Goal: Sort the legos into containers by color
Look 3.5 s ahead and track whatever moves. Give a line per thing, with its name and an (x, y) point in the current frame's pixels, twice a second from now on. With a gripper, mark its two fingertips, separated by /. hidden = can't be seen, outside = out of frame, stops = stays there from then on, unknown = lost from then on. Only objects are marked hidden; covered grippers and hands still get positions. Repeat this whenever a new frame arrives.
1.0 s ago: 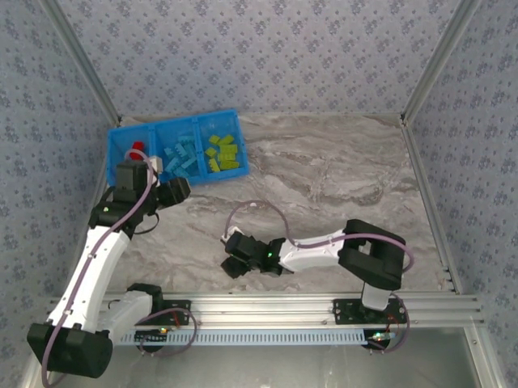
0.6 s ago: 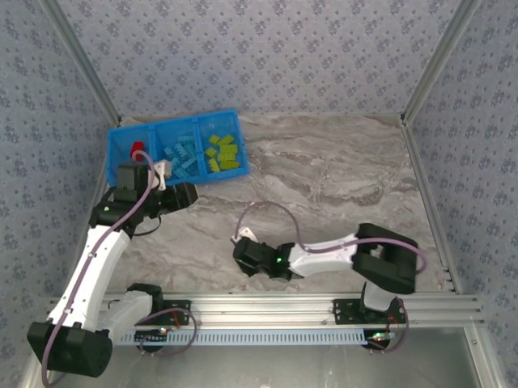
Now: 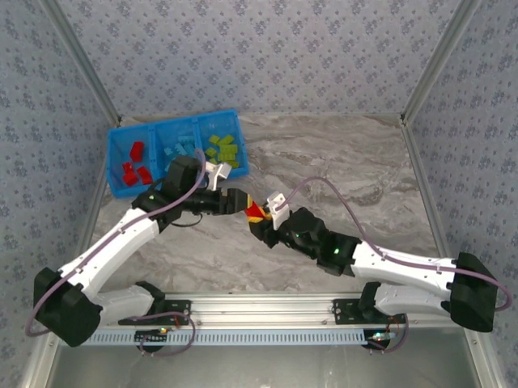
red lego brick: (255, 211) (256, 213) hidden hidden hidden (134, 150) stops
robot's left gripper: (240, 205)/(251, 203) (256, 203)/(258, 202) (175, 154)/(180, 153) (119, 140)/(124, 137) (128, 144)/(140, 136) (158, 184)/(183, 181) (151, 193)/(179, 192) (147, 188)/(174, 186)
robot's right gripper: (249, 217)/(257, 211) (249, 219)/(257, 210) (252, 223)/(273, 205) (261, 225)/(283, 207) (279, 216)/(306, 205) (364, 189)/(394, 199) (358, 188)/(387, 191) (348, 189)/(376, 192)

